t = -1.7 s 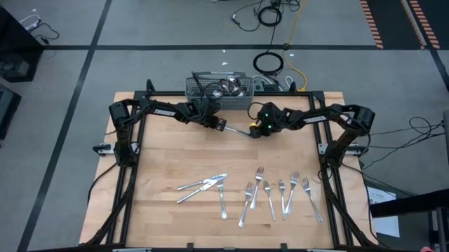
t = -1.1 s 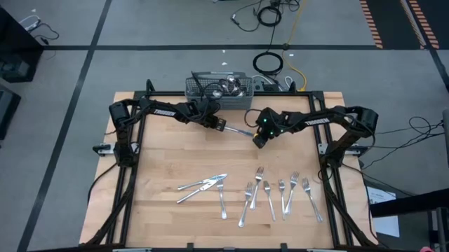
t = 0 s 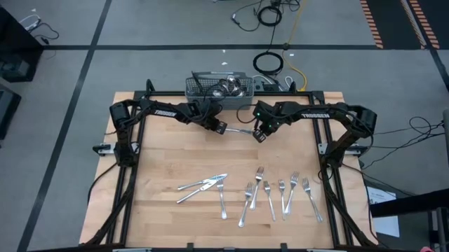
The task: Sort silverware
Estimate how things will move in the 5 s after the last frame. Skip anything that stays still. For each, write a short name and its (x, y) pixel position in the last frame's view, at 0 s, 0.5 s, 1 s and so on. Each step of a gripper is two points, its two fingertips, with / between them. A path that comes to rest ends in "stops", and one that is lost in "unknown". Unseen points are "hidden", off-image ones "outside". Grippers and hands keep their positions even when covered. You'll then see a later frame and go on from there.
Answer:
robot's left gripper: (219, 127)/(219, 127) (219, 130)/(219, 130) (219, 130)/(219, 130) (219, 130)/(219, 130) (220, 130)/(220, 130) (222, 130)/(222, 130) (231, 146)/(231, 146) (242, 125)/(242, 125) (225, 90)/(225, 90) (220, 93)/(220, 93) (220, 94)/(220, 94)
robot's right gripper: (263, 131)/(264, 131) (258, 134)/(265, 131) (257, 132)/(264, 131) (256, 125)/(263, 125) (255, 131)/(262, 130) (253, 128)/(260, 127) (264, 120)/(264, 120) (254, 123)/(254, 123) (232, 127)/(232, 127) (231, 133)/(231, 133) (228, 137)/(228, 137)

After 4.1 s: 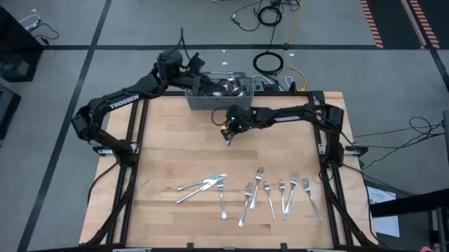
silver table knife: (236, 129) (236, 130) (236, 132) (242, 142) (246, 149) stops
robot's left gripper: (224, 88)/(224, 88) (220, 93)/(220, 93) (220, 93)/(220, 94) (219, 93)/(219, 93) (215, 97)/(215, 97) (213, 100)/(213, 101) (213, 101)/(213, 101) (211, 104)/(211, 104) (210, 105)/(210, 105) (210, 104)/(210, 104) (206, 101)/(206, 101)
robot's right gripper: (230, 128)/(230, 128) (231, 134)/(231, 134) (227, 139)/(227, 139) (236, 156)/(236, 156) (253, 135)/(253, 135) (249, 134)/(249, 134) (233, 133)/(233, 133) (237, 128)/(237, 128) (237, 134)/(237, 134) (225, 136)/(225, 136) (242, 135)/(242, 135)

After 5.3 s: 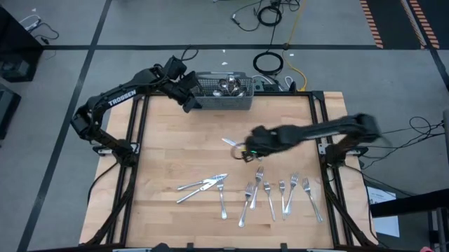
robot's left gripper: (201, 107)/(201, 107) (205, 115)/(205, 115) (210, 120)/(210, 120) (210, 119)/(210, 119) (210, 119)/(210, 119) (210, 132)/(211, 133) (220, 130)/(223, 130) (220, 136)/(224, 137) (217, 144)/(220, 145) (214, 144)/(218, 146) (209, 145)/(213, 146)
robot's right gripper: (255, 150)/(255, 150) (263, 158)/(263, 158) (260, 159)/(260, 159) (259, 156)/(259, 156) (259, 158)/(259, 158) (260, 159)/(260, 159) (260, 159)/(260, 159) (259, 159)/(259, 159) (258, 159)/(258, 159) stops

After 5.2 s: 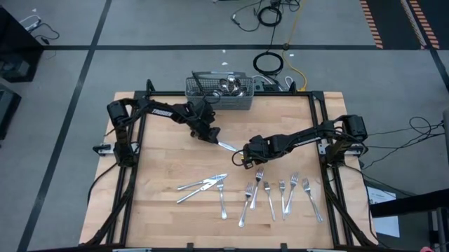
silver table knife: (236, 150) (237, 151) (235, 151) (232, 152) (232, 152) (232, 152) (232, 151) (232, 147) (232, 144) stops
robot's left gripper: (210, 145)/(214, 146) (213, 146)/(217, 146) (216, 148)/(216, 148) (216, 147)/(216, 147) (215, 145)/(216, 145) (214, 145)/(215, 145) (212, 143)/(213, 143) (199, 136)/(200, 136) (192, 133)/(193, 133) stops
robot's right gripper: (255, 159)/(255, 159) (254, 157)/(254, 157) (252, 156)/(252, 156) (244, 151)/(244, 150) (242, 150)/(244, 143) (240, 156)/(242, 149) (242, 153)/(243, 153) (233, 144)/(233, 144) (239, 146)/(241, 141) (246, 152)/(249, 145) (247, 152)/(247, 151)

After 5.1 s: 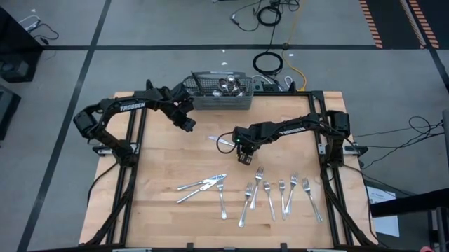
robot's left gripper: (191, 130)/(192, 130) (185, 124)/(186, 124) (184, 122)/(185, 123) (184, 122)/(185, 122) (183, 122)/(184, 122) (182, 120)/(183, 120) (180, 117)/(181, 117) (182, 115)/(183, 115) stops
robot's right gripper: (245, 152)/(245, 151) (237, 145)/(237, 145) (226, 145)/(229, 139) (224, 149)/(228, 143) (226, 149)/(226, 149) (225, 141)/(225, 141) (226, 142)/(229, 140) (234, 152)/(240, 146) (239, 154)/(244, 149) (241, 153)/(244, 150) (238, 151)/(239, 150)

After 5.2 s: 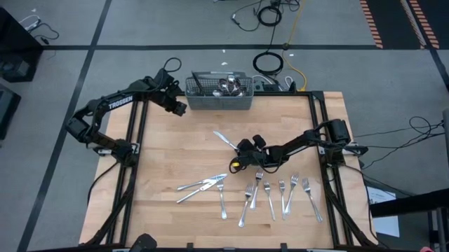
robot's right gripper: (236, 150)/(237, 149) (234, 140)/(234, 140) (223, 139)/(226, 135) (222, 149)/(226, 142) (223, 149)/(228, 144) (227, 148)/(233, 142) (230, 149)/(233, 146) (229, 149)/(229, 148) (222, 144)/(223, 144) (221, 151)/(223, 149) (238, 158)/(243, 151)

